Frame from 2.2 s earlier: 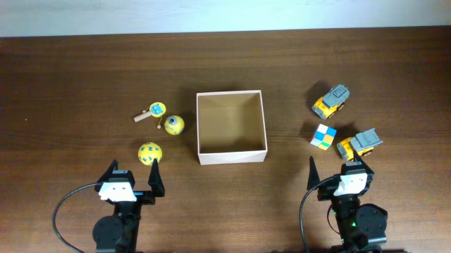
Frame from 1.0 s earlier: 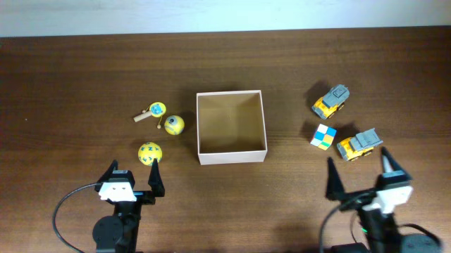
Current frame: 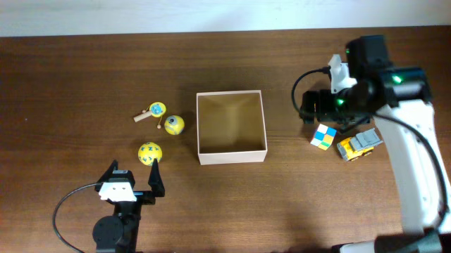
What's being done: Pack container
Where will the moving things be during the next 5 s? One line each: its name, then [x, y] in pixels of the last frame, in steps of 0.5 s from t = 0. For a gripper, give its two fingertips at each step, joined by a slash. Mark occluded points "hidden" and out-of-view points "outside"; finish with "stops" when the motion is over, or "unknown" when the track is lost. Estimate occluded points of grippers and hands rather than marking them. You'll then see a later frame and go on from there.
yellow and grey toy truck: hidden [330, 101] [330, 101] [330, 101] [330, 101] [330, 102] [330, 103] [330, 105] [330, 100] [328, 85] [310, 81]
robot's right gripper: [302, 114]/[338, 115] [319, 87]/[352, 105] [323, 80]/[346, 105] [326, 91]/[348, 113] [326, 86]/[347, 107] [323, 93]/[342, 111] [326, 98]/[338, 110] [324, 100]/[338, 110] [321, 102]/[336, 108] [321, 88]/[338, 92] [289, 70]/[304, 71]

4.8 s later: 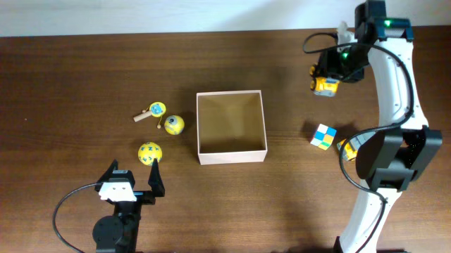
yellow and grey toy truck: [327, 77] [284, 88] [240, 100] [221, 107] [217, 112] [214, 116] [213, 120] [214, 123] stops
robot's right gripper: [311, 75]/[326, 78] [247, 82]/[261, 80] [212, 101]/[229, 96] [211, 112]/[228, 110] [210, 116]/[226, 116] [203, 115]/[220, 115] [201, 115]/[222, 115] [207, 120]/[227, 120] [230, 108]/[235, 108] [233, 112]/[239, 112] [232, 117]/[238, 117]

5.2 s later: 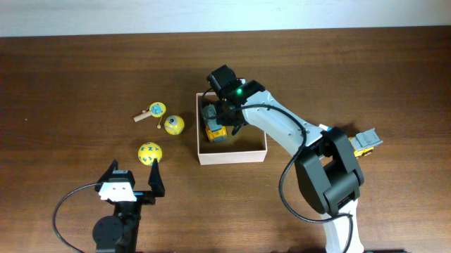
robot's right gripper: [229, 118]/[235, 118] [219, 122]/[225, 121] [223, 119]/[229, 118] [227, 92]/[256, 89] [319, 62]/[356, 76] [359, 117]/[386, 135] [352, 127]/[374, 152] [340, 136]/[360, 161] [343, 124]/[362, 149] [348, 113]/[372, 133] [348, 125]/[376, 142]

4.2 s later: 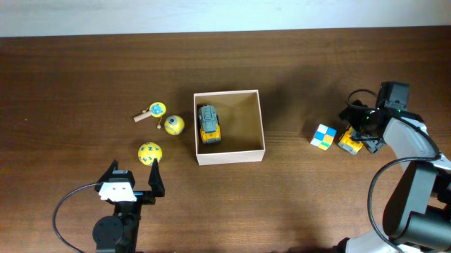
yellow and grey toy truck: [358, 138] [358, 137] [358, 137] [359, 137] [360, 138] [360, 138] [361, 137] [364, 114] [329, 90] [283, 92] [248, 106]
robot's right gripper: [344, 116]/[365, 139] [348, 121]/[375, 140] [349, 126]/[374, 141] [352, 125]/[369, 135] [349, 124]/[366, 134] [353, 130]/[370, 138] [356, 130]/[368, 136] [361, 110]/[373, 115] [331, 78]/[342, 81] [250, 94]/[261, 91] [234, 105]/[247, 102]

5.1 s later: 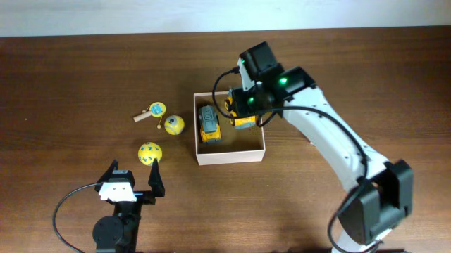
yellow and grey toy truck: [241, 109] [244, 113] [247, 117] [245, 122] [245, 124] [245, 124] [247, 124] [249, 124] [255, 120] stops
robot's right gripper: [234, 107]/[247, 105] [239, 112]/[252, 111] [239, 113]/[252, 113] [236, 113]/[253, 112] [225, 116]/[229, 115] [220, 126]/[222, 125] [229, 129]/[232, 128] [237, 128]/[239, 127] [243, 124]/[246, 123] [227, 130]/[230, 129] [218, 128]/[221, 127]

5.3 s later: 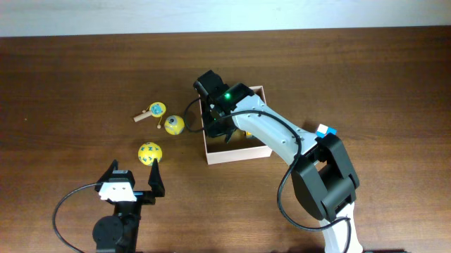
robot's right gripper: [217, 128]/[220, 127] [223, 136]/[226, 135] [241, 134]/[244, 133] [258, 128]/[261, 127] [257, 135]/[260, 135] [253, 132]/[256, 131] [252, 127]/[255, 127] [252, 124]/[255, 123] [252, 122]/[255, 122] [251, 127]/[256, 126] [230, 140]/[236, 138]

